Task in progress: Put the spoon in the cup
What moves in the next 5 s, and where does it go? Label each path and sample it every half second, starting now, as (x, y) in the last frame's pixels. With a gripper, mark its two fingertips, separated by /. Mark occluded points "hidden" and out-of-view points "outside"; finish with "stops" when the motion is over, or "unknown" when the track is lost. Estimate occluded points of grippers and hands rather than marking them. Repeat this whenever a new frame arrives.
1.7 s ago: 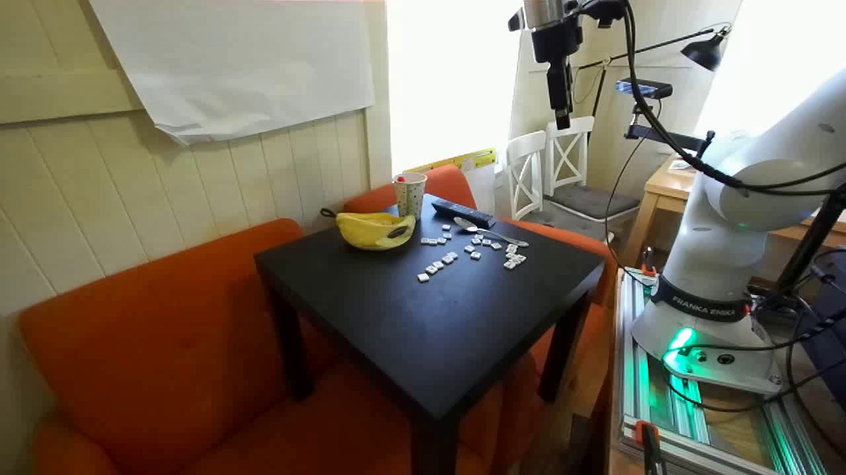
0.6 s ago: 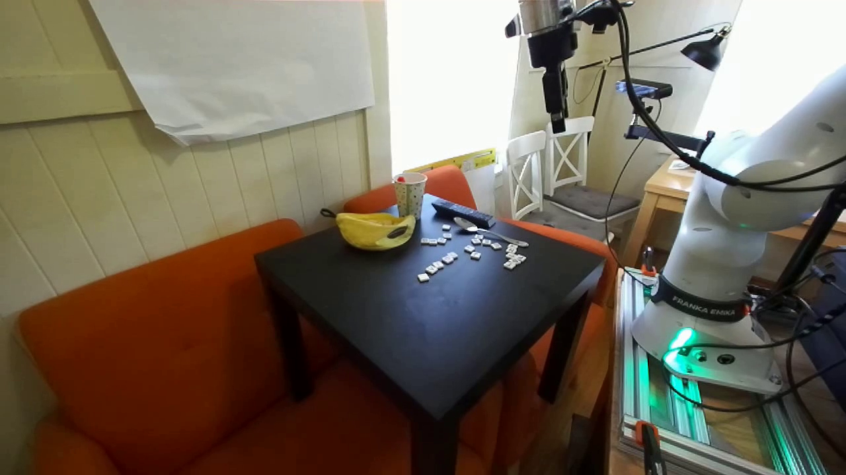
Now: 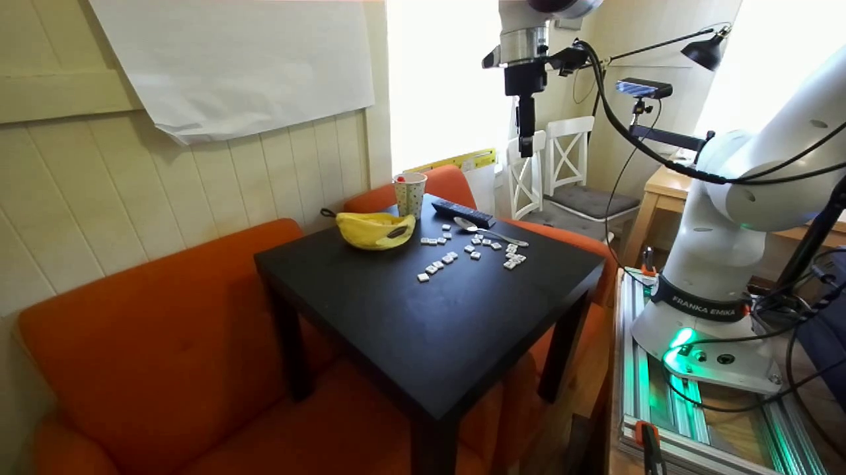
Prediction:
gripper: (525, 151)/(527, 157) (524, 154)/(526, 160) (513, 170)/(513, 179) (511, 189)/(508, 200) (505, 192)/(499, 204) (499, 192)/(492, 205) (500, 201)/(490, 214) (499, 211)/(490, 225) (495, 224)/(489, 233) (495, 231)/(492, 234) (495, 234)/(494, 236)

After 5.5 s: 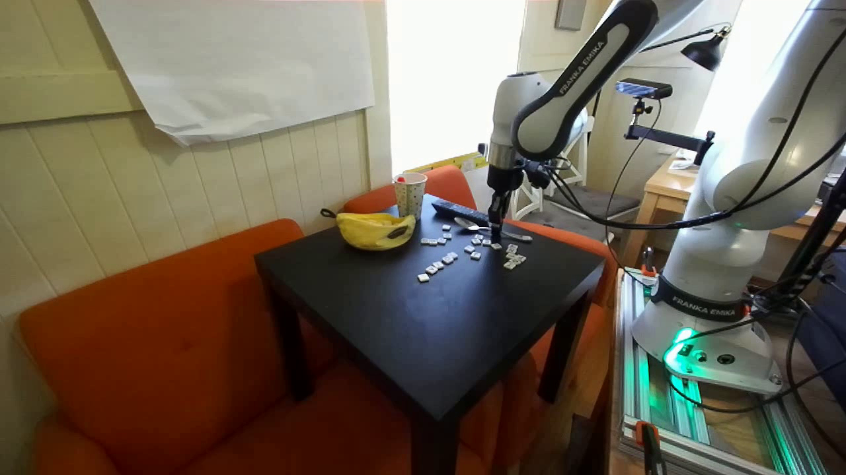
metal spoon: (492, 231) (499, 207) (479, 173) (457, 144) (444, 121) (417, 92) (409, 95) (405, 117) (410, 127) stops
gripper: (496, 232)/(495, 233) (507, 209)/(507, 211) (489, 173)/(490, 177) (465, 149)/(467, 153) (448, 116)/(450, 120) (419, 82)/(422, 86) (403, 80)/(406, 83) (397, 99)/(400, 100) (401, 109)/(405, 110) stops

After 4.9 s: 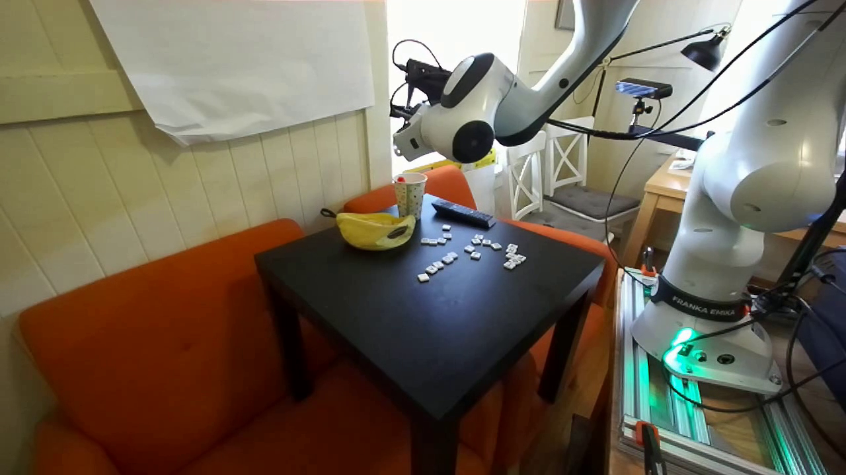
gripper: (402, 109)/(406, 110) (412, 125)/(416, 126) (412, 143)/(416, 144) (411, 157)/(415, 157) (406, 162)/(417, 162) (398, 157)/(425, 158) (395, 154)/(428, 156) (413, 157)/(446, 158) (444, 159)/(477, 158) (472, 165)/(508, 162) (494, 109)/(541, 106)

